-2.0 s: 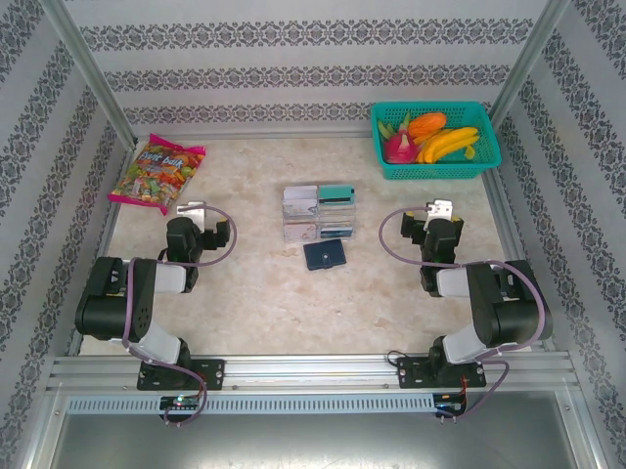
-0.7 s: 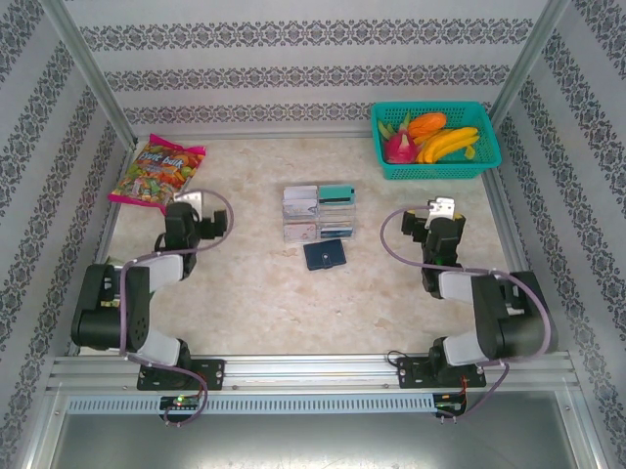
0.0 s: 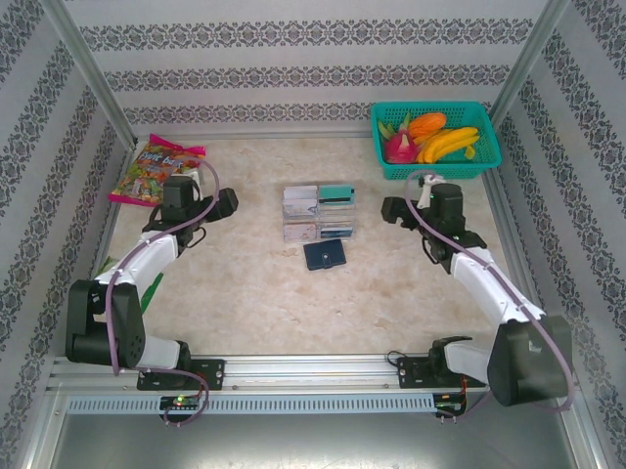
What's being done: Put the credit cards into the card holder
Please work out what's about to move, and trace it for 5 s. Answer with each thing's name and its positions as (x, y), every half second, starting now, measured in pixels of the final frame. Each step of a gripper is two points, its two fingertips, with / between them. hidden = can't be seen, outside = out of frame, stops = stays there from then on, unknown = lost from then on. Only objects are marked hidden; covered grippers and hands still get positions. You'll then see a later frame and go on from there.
dark blue card holder: (325, 255) (325, 255) (325, 255) (325, 255) (325, 255) (324, 257) (326, 254) (328, 260) (320, 250) (310, 234) (302, 217)
robot's left gripper: (201, 205)/(231, 197) (243, 224)/(273, 221) (246, 234)/(275, 229) (245, 235)/(275, 230) (247, 235)/(276, 230) (248, 235)/(278, 231) (258, 240)/(285, 237) (271, 241)/(295, 239) (273, 236)/(296, 227) (276, 250)/(295, 225) (281, 234)/(294, 203)
robot's right gripper: (388, 202)/(420, 207) (349, 229)/(378, 226) (322, 265)/(337, 261) (316, 252)/(329, 249) (321, 258)/(331, 255) (324, 258)/(326, 257) (323, 249)/(326, 248) (325, 238)/(328, 237) (319, 233)/(321, 231) (314, 210)/(315, 209) (299, 187)/(300, 186)

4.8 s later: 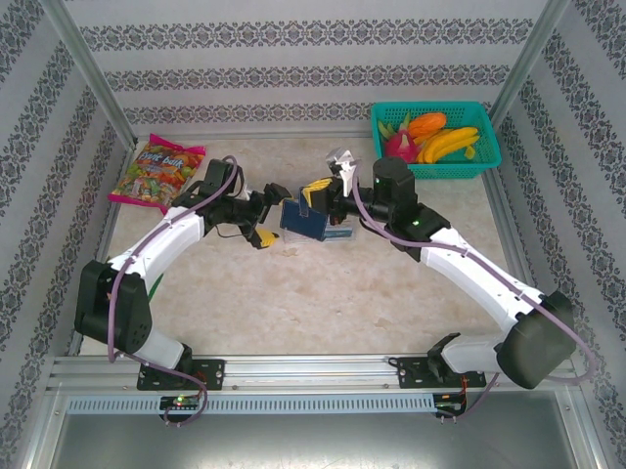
dark blue card holder: (303, 219) (299, 213) (293, 213) (286, 212) (278, 213) (264, 238) (251, 242) (244, 230) (244, 227) (252, 231) (270, 249)
robot's left gripper: (279, 236)/(294, 205) (282, 234)/(293, 204) (278, 234)/(287, 207) (281, 231)/(287, 211) (278, 221)/(279, 217) (247, 240)/(249, 237) (222, 224)/(225, 222) (216, 214)/(220, 211) (216, 213)/(219, 210) (208, 229)/(227, 216) (215, 251)/(233, 238)
robot's right gripper: (305, 192)/(306, 191) (294, 182)/(295, 181) (288, 184)/(289, 183) (277, 184)/(278, 183) (279, 188)/(280, 187) (280, 232)/(286, 227) (277, 228)/(290, 234) (254, 215)/(265, 229) (245, 221)/(251, 230) (262, 232)/(263, 233) (291, 272)/(293, 272)

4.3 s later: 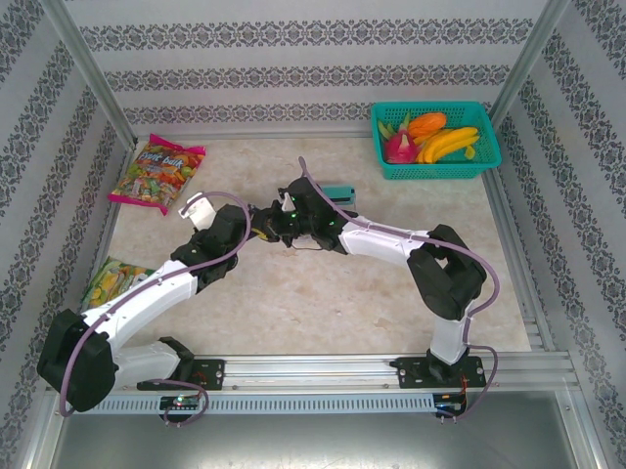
dark blue card holder: (246, 224) (263, 242) (280, 260) (291, 269) (293, 265) (296, 261) (305, 255) (304, 254) (300, 255) stops
robot's left gripper: (210, 220)/(224, 210) (206, 243)/(224, 229) (229, 262)/(247, 252) (248, 273)/(260, 266) (257, 274)/(268, 267) (269, 270)/(278, 263) (288, 248)/(296, 241) (290, 245)/(298, 238) (286, 259)/(298, 250) (289, 254)/(291, 253) (284, 243)/(286, 242)
robot's right gripper: (249, 227)/(250, 228) (277, 249)/(279, 250) (298, 276)/(301, 276) (312, 270)/(314, 271) (313, 267)/(315, 268) (311, 265)/(313, 266) (305, 262)/(307, 264) (304, 261)/(306, 263) (304, 261)/(306, 263) (301, 258)/(305, 263) (318, 261)/(324, 266)

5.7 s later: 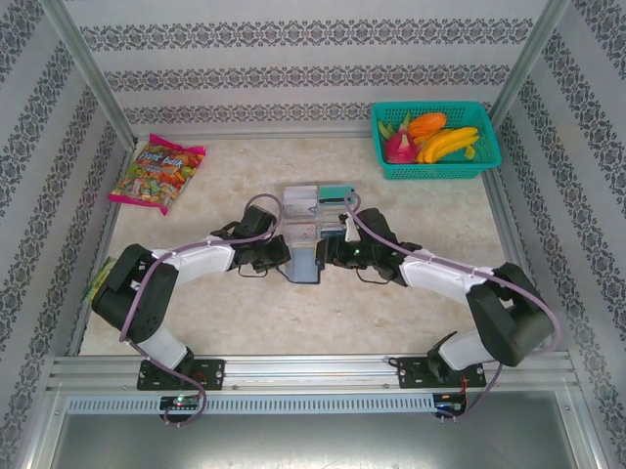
dark blue card holder: (298, 264) (303, 268) (302, 269) (302, 270) (298, 269) (293, 269) (286, 264) (282, 269) stops
robot's left gripper: (287, 259)/(288, 258) (293, 262)/(294, 261) (288, 265)/(299, 263) (273, 254)/(289, 251) (265, 256)/(282, 252) (247, 258)/(261, 250) (248, 264)/(260, 258) (254, 270)/(255, 269) (253, 272)/(254, 271) (253, 270)/(253, 270) (259, 283)/(265, 280)
robot's right gripper: (315, 252)/(324, 254) (302, 260)/(311, 262) (314, 247)/(324, 249) (302, 258)/(311, 259) (294, 264)/(303, 265) (280, 257)/(289, 259) (269, 252)/(278, 254) (255, 253)/(263, 256) (260, 258)/(268, 262) (270, 259)/(278, 263) (264, 266)/(272, 269)

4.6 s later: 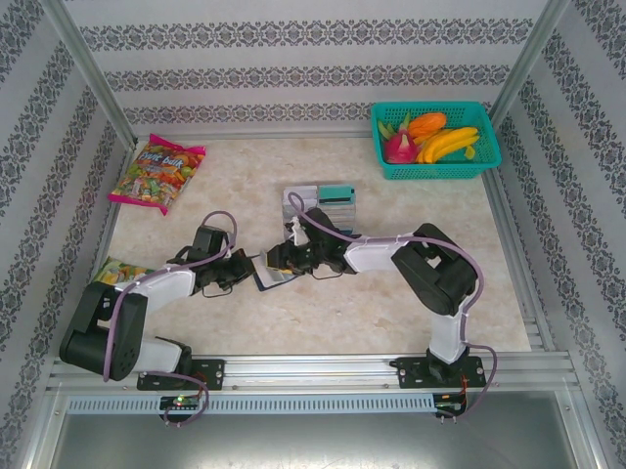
dark blue card holder: (280, 269) (282, 274) (285, 279) (288, 279) (291, 277) (291, 275) (287, 276) (283, 278) (280, 277) (279, 278) (283, 281)
robot's left gripper: (254, 270)/(255, 270) (252, 285)/(264, 278) (248, 275)/(260, 266) (240, 249)/(252, 238) (239, 242)/(248, 232) (267, 249)/(274, 245) (274, 291)/(279, 289) (275, 291)/(282, 288) (273, 279)/(279, 277) (243, 259)/(249, 255) (243, 264)/(249, 260)
robot's right gripper: (267, 264)/(275, 267) (264, 266)/(273, 270) (263, 270)/(272, 273) (261, 280)/(269, 278) (268, 265)/(276, 260) (320, 277)/(331, 279) (301, 266)/(311, 269) (272, 252)/(282, 254) (273, 235)/(284, 235) (259, 257)/(271, 257) (268, 280)/(280, 279)

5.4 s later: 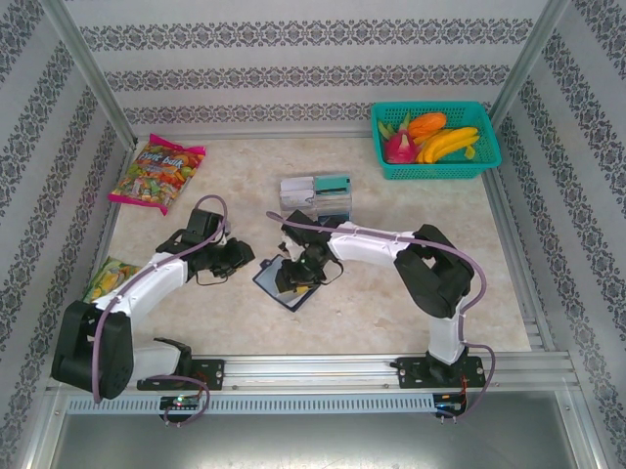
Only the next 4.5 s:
dark blue card holder: (287, 283) (291, 284) (291, 283) (291, 283) (289, 280) (288, 276) (287, 273) stops
robot's left gripper: (247, 262)/(253, 258) (266, 269)/(273, 265) (281, 277)/(287, 273) (283, 277)/(288, 275) (283, 279)/(287, 277) (283, 278)/(283, 277) (282, 275)/(283, 275) (282, 260)/(284, 260) (282, 250)/(284, 250) (271, 220)/(277, 216)
robot's right gripper: (282, 292)/(295, 291) (288, 284)/(300, 283) (318, 294)/(335, 300) (295, 282)/(310, 293) (288, 274)/(302, 285) (301, 275)/(306, 278) (298, 263)/(303, 264) (299, 249)/(310, 250) (326, 213)/(341, 211) (338, 179)/(360, 164)

